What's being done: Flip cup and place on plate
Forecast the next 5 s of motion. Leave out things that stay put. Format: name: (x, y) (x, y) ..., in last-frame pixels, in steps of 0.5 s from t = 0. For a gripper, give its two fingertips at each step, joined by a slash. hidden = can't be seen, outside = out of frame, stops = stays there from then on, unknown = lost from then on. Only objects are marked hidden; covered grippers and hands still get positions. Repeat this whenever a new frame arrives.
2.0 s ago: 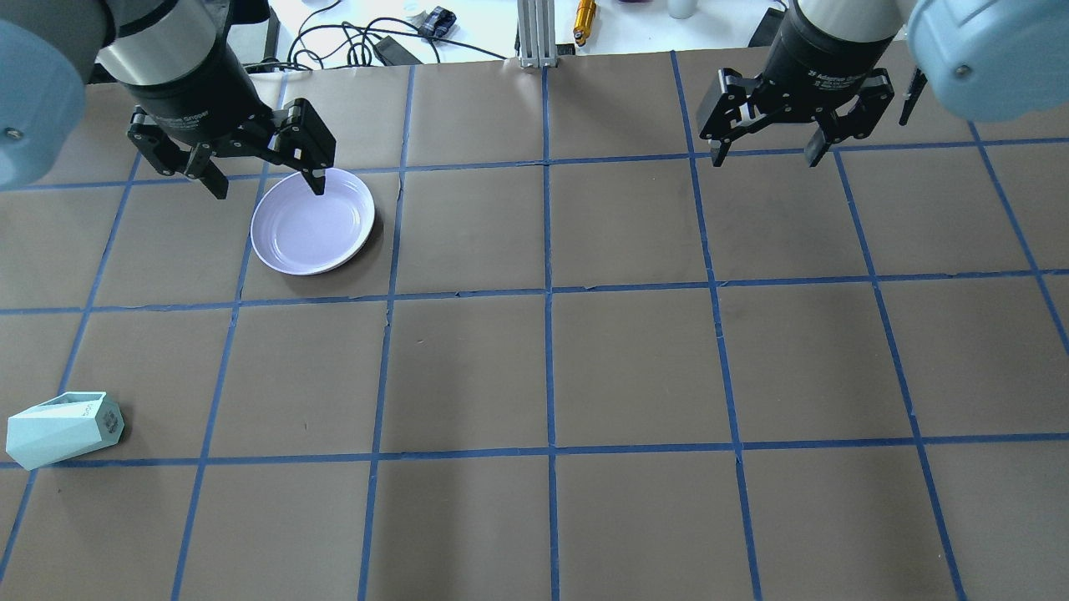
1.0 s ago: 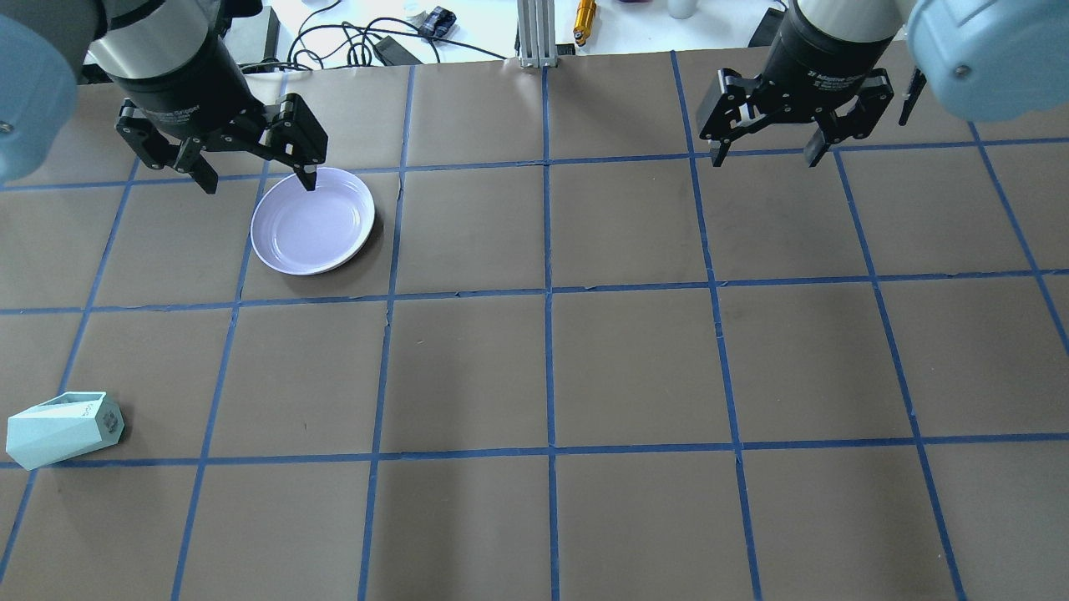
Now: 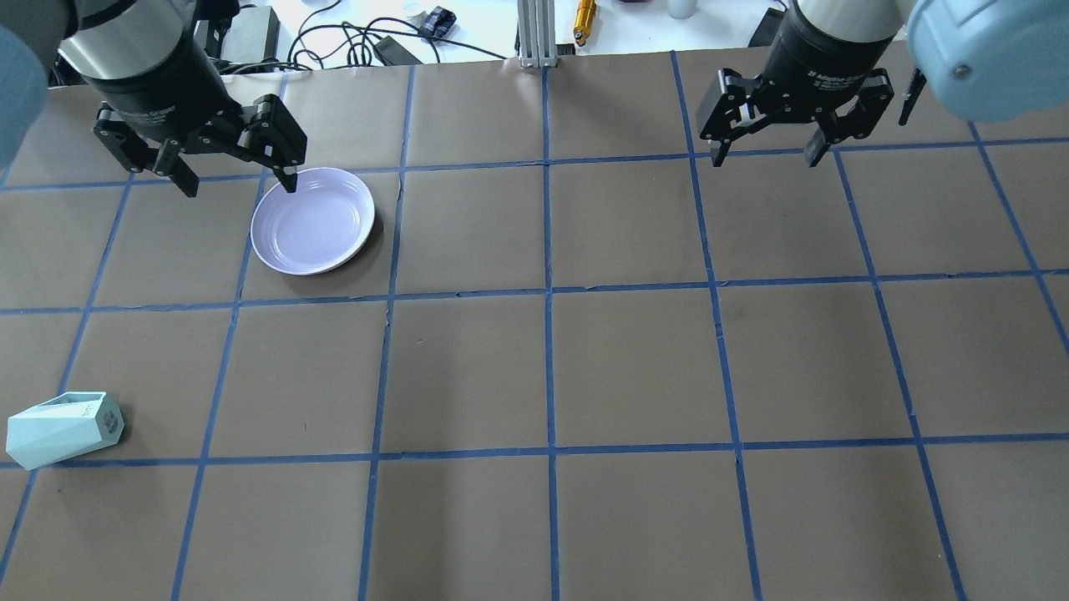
robot's left gripper: (198, 191)/(288, 187) (86, 221)/(174, 219) outside/(58, 260) outside outside outside outside outside outside outside (18, 439)/(20, 416)

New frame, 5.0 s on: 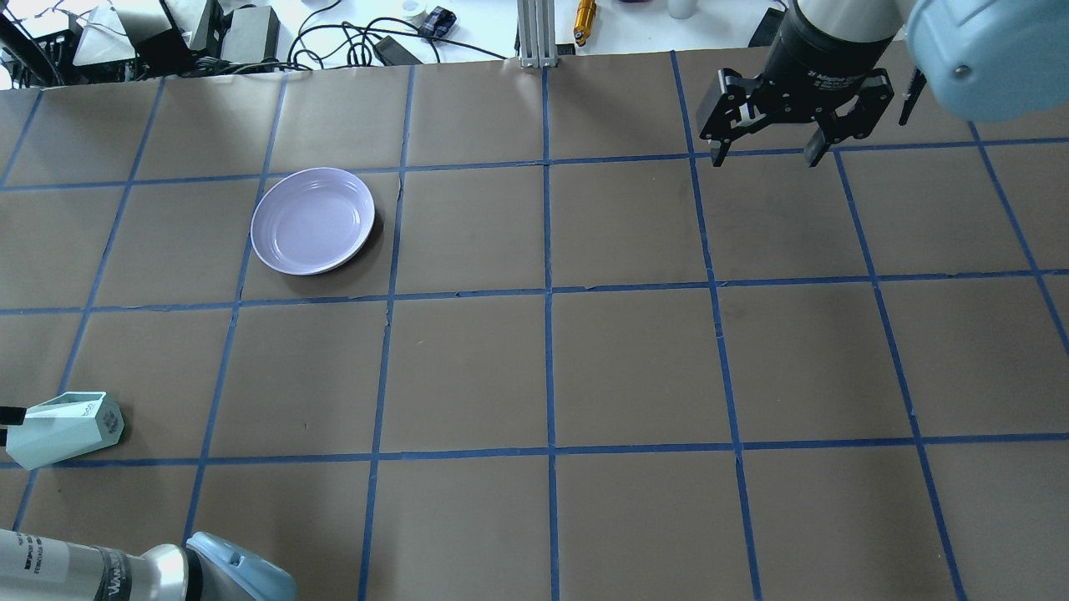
mint green faceted cup: (63, 429) (65, 429) (47, 416) (21, 372) (36, 306) (103, 247) (173, 211) (220, 203) (251, 207) (281, 210) (287, 212)
robot's left gripper: (20, 438)/(22, 416) (42, 429)/(42, 421) (43, 415)/(42, 413) (5, 368)/(4, 366) (19, 294)/(20, 293) (113, 231)/(117, 230) (190, 197)/(194, 197) (250, 187)/(255, 187) (282, 192)/(287, 194) (299, 211)/(303, 212) (312, 216)/(316, 218)

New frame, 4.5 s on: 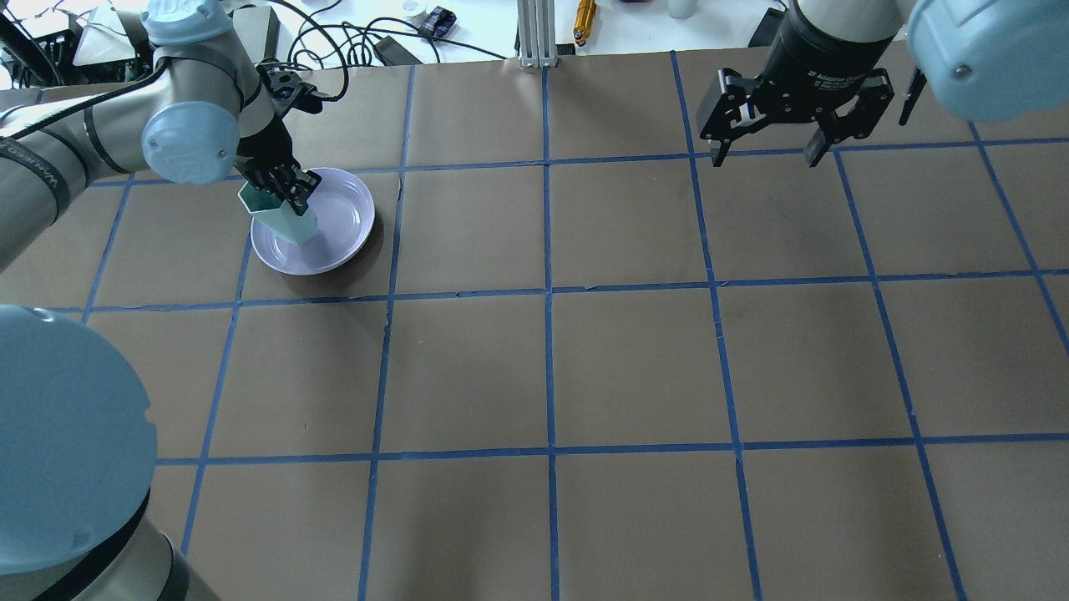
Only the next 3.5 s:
robot's left gripper: (298, 210)/(302, 212) (312, 216)/(316, 218) (299, 208)/(328, 219) (272, 184)/(330, 196) (268, 180)/(338, 184) (244, 196)/(326, 190) (232, 207)/(319, 197) (229, 209)/(317, 199)

